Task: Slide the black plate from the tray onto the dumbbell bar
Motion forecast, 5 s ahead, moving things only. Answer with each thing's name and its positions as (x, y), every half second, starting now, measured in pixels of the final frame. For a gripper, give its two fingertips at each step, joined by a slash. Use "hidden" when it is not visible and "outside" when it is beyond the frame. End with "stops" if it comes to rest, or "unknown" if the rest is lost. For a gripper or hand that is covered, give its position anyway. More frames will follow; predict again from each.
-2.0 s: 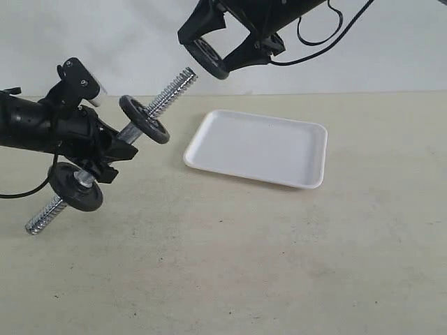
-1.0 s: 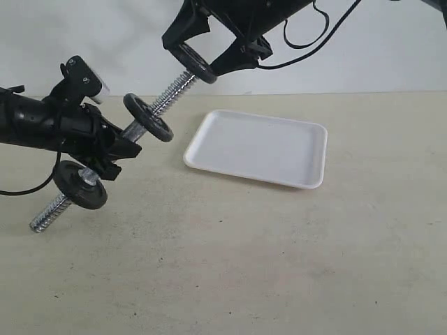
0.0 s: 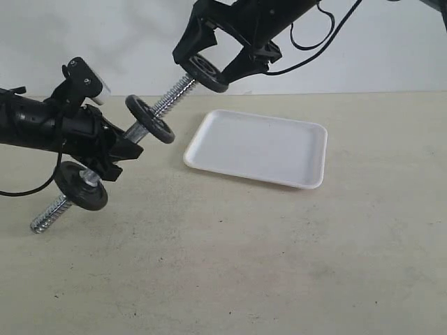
black weight plate: (205, 73) (205, 75) (198, 89) (174, 103) (170, 106) (168, 108) (166, 112) (162, 123) (144, 109) (138, 105) (156, 133)
chrome dumbbell bar with plates: (117, 151) (121, 152) (119, 154) (125, 148) (126, 147) (126, 147) (125, 149) (119, 156) (111, 155) (114, 159) (126, 172)
robot's left gripper: (135, 138)/(142, 148) (140, 138)/(147, 149) (140, 139)/(146, 150) (146, 132)/(152, 143) (146, 132)/(152, 143) (146, 132)/(152, 143) (146, 132)/(152, 143) (141, 147)/(145, 159) (126, 142)/(133, 151) (125, 152)/(136, 152) (146, 157)/(156, 156)
robot's right gripper: (178, 58)/(219, 77) (179, 60)/(220, 79) (173, 75)/(212, 97) (143, 92)/(184, 110) (142, 93)/(184, 110) (138, 92)/(184, 111) (144, 88)/(188, 108) (169, 70)/(209, 94) (229, 52)/(262, 79) stops

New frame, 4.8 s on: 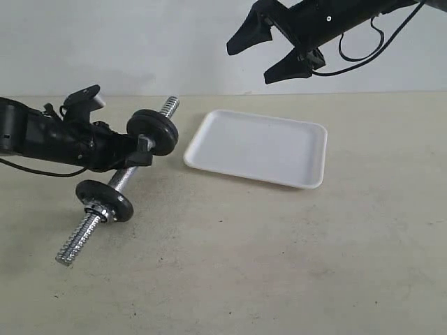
black weight plate: (155, 130) (159, 135) (163, 135) (166, 135) (178, 137) stops
chrome dumbbell bar with plates: (126, 172) (128, 172) (131, 172) (134, 172) (145, 173) stops
white rectangular tray: (258, 149) (258, 149) (258, 149) (259, 149) (265, 149) stops
robot's left gripper: (142, 155)/(152, 154) (146, 156)/(156, 155) (151, 159)/(160, 158) (151, 159)/(161, 158) (157, 135)/(170, 131) (157, 135)/(170, 131) (159, 98)/(161, 98) (157, 54)/(159, 54) outside outside outside
robot's right gripper: (229, 52)/(262, 79) (229, 52)/(262, 79) (229, 52)/(262, 79) (229, 52)/(262, 79) (229, 52)/(262, 79) (229, 52)/(262, 79) (229, 50)/(262, 79) outside/(271, 7) outside outside outside

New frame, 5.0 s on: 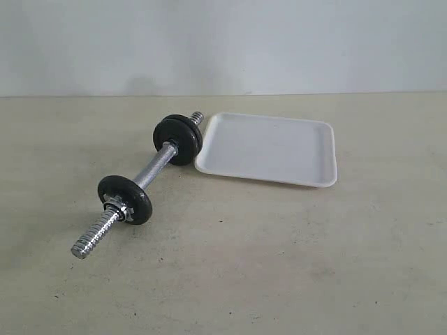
robot's left gripper: outside outside outside outside outside outside/(2, 293) outside stops

